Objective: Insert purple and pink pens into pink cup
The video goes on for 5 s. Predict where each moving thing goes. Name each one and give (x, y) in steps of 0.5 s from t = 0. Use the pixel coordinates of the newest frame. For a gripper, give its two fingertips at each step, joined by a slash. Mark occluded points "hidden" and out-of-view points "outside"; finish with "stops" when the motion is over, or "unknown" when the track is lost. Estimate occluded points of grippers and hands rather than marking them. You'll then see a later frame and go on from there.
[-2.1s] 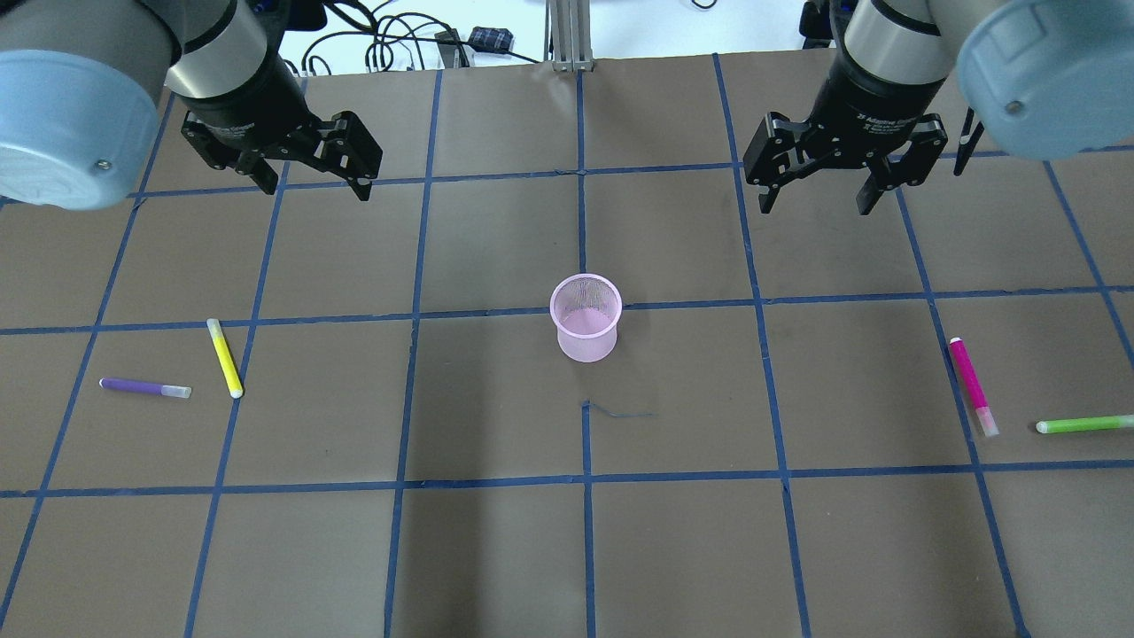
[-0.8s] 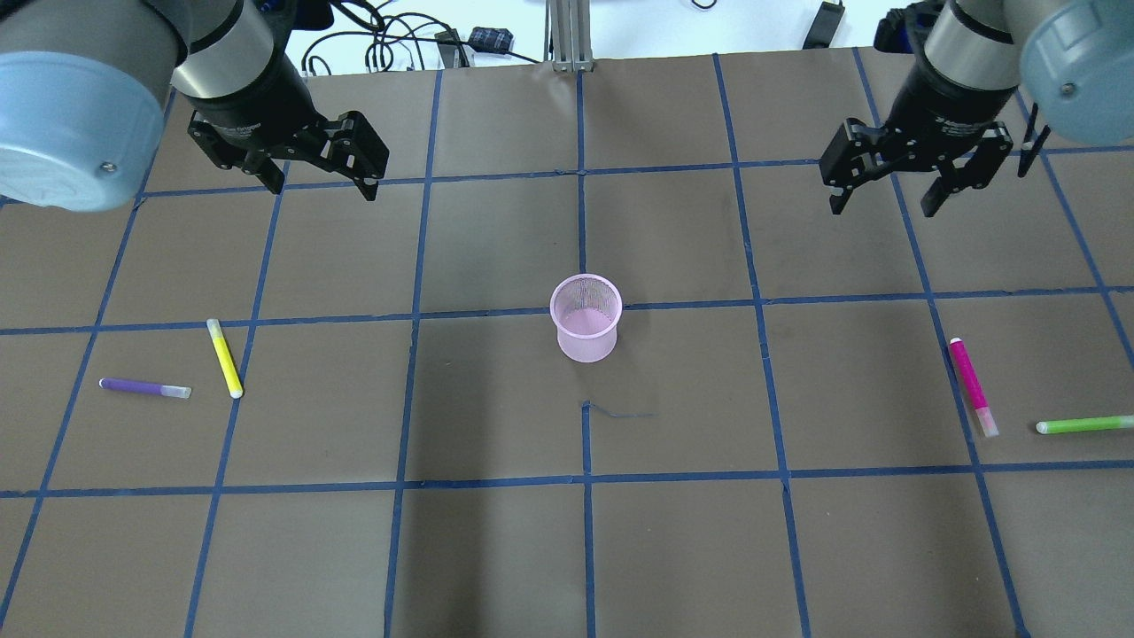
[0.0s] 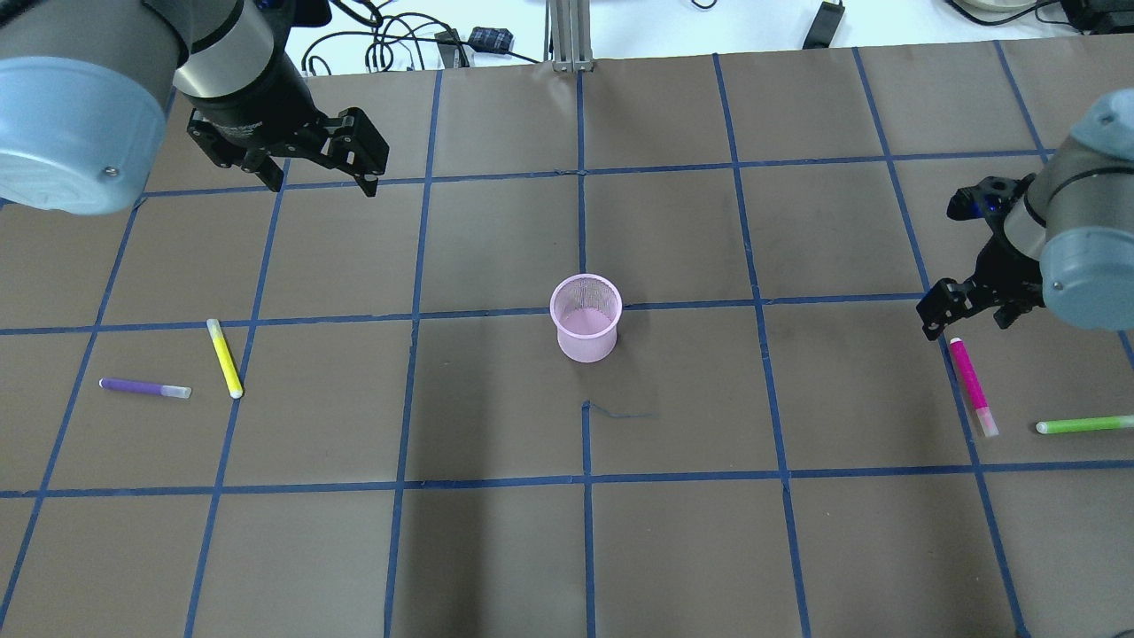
pink pen: (973, 386) (973, 386) (973, 386) (980, 386) (991, 365) (895, 290) (746, 219) (684, 225) (633, 237) (590, 250) (589, 277)
robot's left gripper: (284, 185)/(371, 189) (257, 187)/(341, 197) (165, 198)/(243, 216) (56, 232)/(111, 265) (37, 296)/(62, 344) (83, 302)/(82, 358) (118, 308)/(106, 364) (132, 323)/(125, 375) (140, 330)/(133, 381) (133, 352)/(122, 403) (136, 363)/(128, 404)
robot's right gripper: (929, 330)/(996, 321) (937, 358)/(999, 343) (945, 363)/(995, 351) (956, 362)/(985, 355) (976, 343)/(988, 341) (893, 265)/(904, 264) (738, 186)/(750, 184) (622, 198)/(635, 195) (587, 208)/(599, 206) (585, 215)/(598, 213) (584, 224)/(597, 224)

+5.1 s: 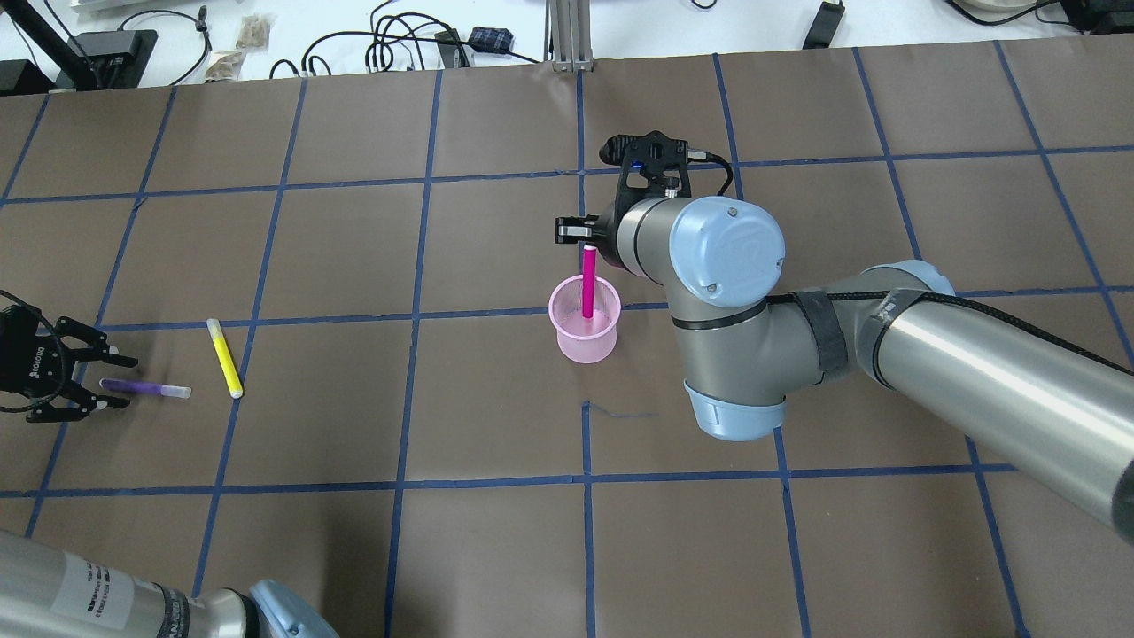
pink pen: (588, 284) (595, 323) (587, 321) (581, 317) (581, 317) (581, 317) (581, 317) (581, 317) hidden hidden hidden
purple pen: (144, 388) (144, 384) (132, 360) (150, 311) (237, 259) (371, 227) (431, 232) hidden hidden hidden hidden
robot's left gripper: (137, 365)/(129, 403) (137, 379)/(135, 388) (116, 368)/(115, 373) (118, 312)/(116, 318) (204, 251)/(204, 257) (345, 227)/(347, 233) (470, 244)/(472, 251) (533, 283)/(533, 289) (559, 291)/(558, 297) (570, 288)/(568, 296) (555, 208)/(550, 282)
robot's right gripper: (580, 223)/(599, 224) (583, 192)/(648, 205) (643, 172)/(708, 190) (715, 159)/(787, 171) (776, 174)/(859, 181) (785, 180)/(870, 186) (785, 183)/(869, 188) (788, 188)/(872, 193) (815, 183)/(899, 190) (817, 192)/(900, 199) (816, 195)/(899, 202)

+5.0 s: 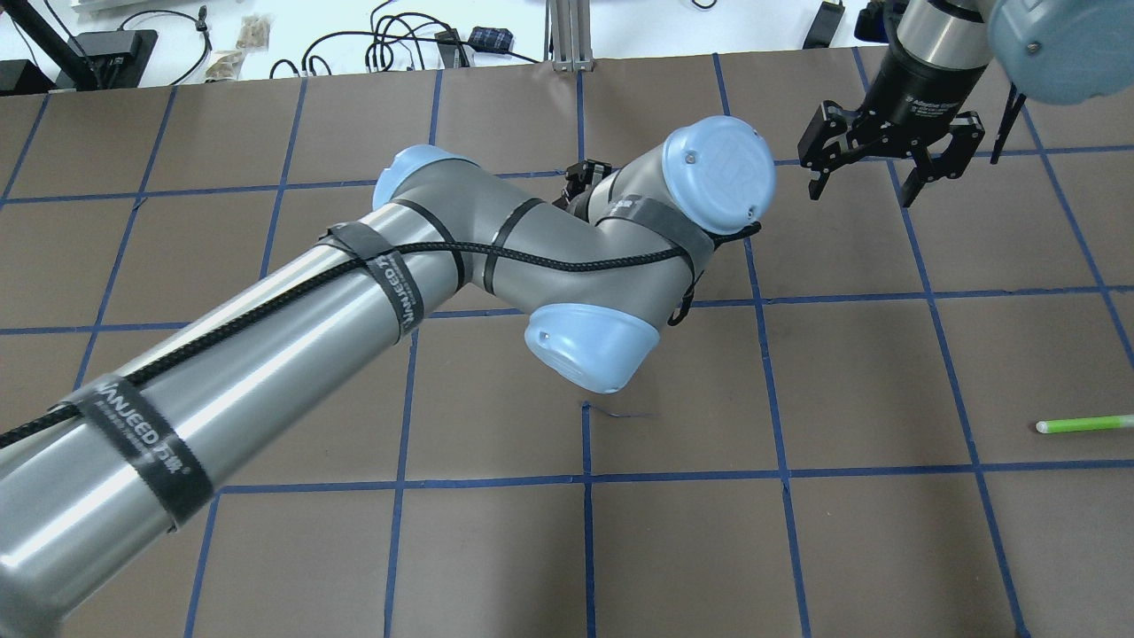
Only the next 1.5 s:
robot's left gripper: (558, 211)/(552, 284) (445, 127)/(456, 211) (300, 124)/(347, 189) (275, 197)/(356, 217)
robot's right gripper: (816, 195)/(899, 202) (815, 196)/(898, 203) (814, 176)/(900, 184) (776, 169)/(867, 175)

